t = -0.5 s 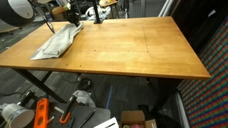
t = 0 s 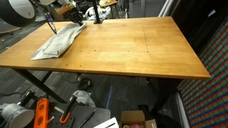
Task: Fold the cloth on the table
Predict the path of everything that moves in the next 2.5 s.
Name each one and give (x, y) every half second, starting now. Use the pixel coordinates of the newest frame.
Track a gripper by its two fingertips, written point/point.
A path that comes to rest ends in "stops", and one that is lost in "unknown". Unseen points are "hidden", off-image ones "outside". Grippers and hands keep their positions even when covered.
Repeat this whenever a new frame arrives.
gripper: (83, 25)/(82, 26) (89, 24)/(87, 25) (92, 21)/(86, 23) (91, 14)/(83, 14) (91, 10)/(85, 9) (91, 10)/(85, 8)

